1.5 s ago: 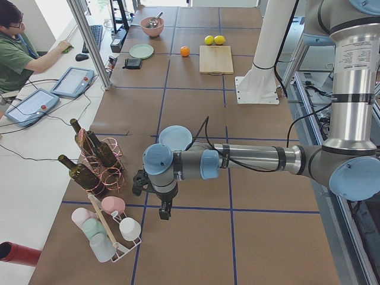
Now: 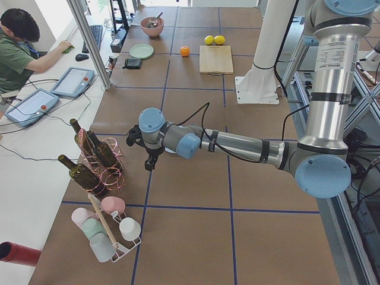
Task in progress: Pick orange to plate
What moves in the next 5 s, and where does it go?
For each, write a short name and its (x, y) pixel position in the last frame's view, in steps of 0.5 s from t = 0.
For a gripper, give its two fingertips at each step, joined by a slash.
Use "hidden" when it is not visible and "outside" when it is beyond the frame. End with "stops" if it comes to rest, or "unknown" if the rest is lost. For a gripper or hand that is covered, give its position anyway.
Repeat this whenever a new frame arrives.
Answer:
light blue plate: (175, 138) (175, 138) (175, 138) (175, 138) (175, 138) (176, 133) (174, 116) (170, 94) (171, 86) (175, 87) (179, 88)
robot's left gripper: (154, 167)/(162, 150) (163, 161)/(166, 146) (171, 160)/(171, 146) (175, 159)/(175, 146) (176, 156)/(175, 147) (176, 146)/(176, 146) (168, 125)/(168, 125) (171, 98)/(170, 98) (179, 92)/(179, 92) (184, 95)/(183, 93) (180, 99)/(176, 89)
robot's right gripper: (178, 1)/outside (177, 3)/outside (177, 5)/(177, 2) (176, 6)/(177, 3) (176, 6)/(177, 3) (176, 5)/(177, 2) (176, 5)/(177, 2) (177, 11)/(178, 7) (177, 19)/(179, 15) (178, 23)/(180, 20) (179, 30)/(181, 26)

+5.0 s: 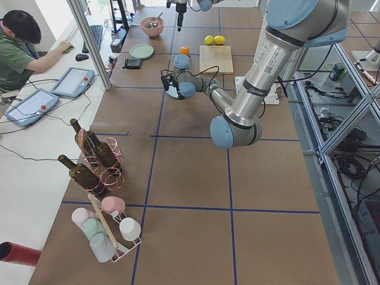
orange fruit: (185, 51) (185, 51) (185, 51) (185, 51) (185, 51) hidden hidden hidden hidden (180, 85) (179, 84)
robot's left gripper: (179, 99)/(175, 88) (172, 99)/(168, 87) (168, 99)/(165, 86) (168, 99)/(165, 86) (168, 100)/(165, 87) (168, 101)/(165, 89) (166, 107)/(169, 95) (167, 119)/(171, 107) (167, 133)/(172, 121) (164, 144)/(169, 131) (161, 153)/(167, 140)
robot's right gripper: (180, 31)/(181, 26) (182, 43)/(182, 37) (184, 50)/(183, 44) (186, 53)/(185, 47) (187, 55)/(186, 49) (185, 54)/(184, 49) (182, 60)/(182, 55) (179, 73)/(180, 68) (178, 83)/(178, 77) (179, 85)/(180, 78) (176, 79)/(177, 72)

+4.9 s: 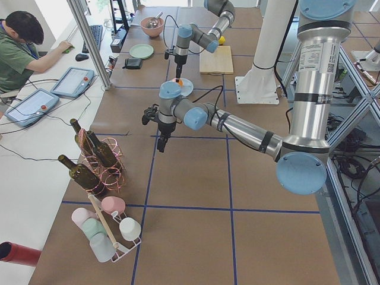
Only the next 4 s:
robot's left gripper: (161, 151)/(168, 138) (156, 163)/(163, 149) (152, 187)/(162, 170) (160, 203)/(168, 183) (165, 204)/(172, 184) stops
robot's right gripper: (177, 82)/(178, 75) (175, 62)/(176, 55) (178, 37)/(177, 30) (180, 19)/(178, 13) (183, 6)/(181, 2) (187, 2)/outside (190, 3)/outside stops

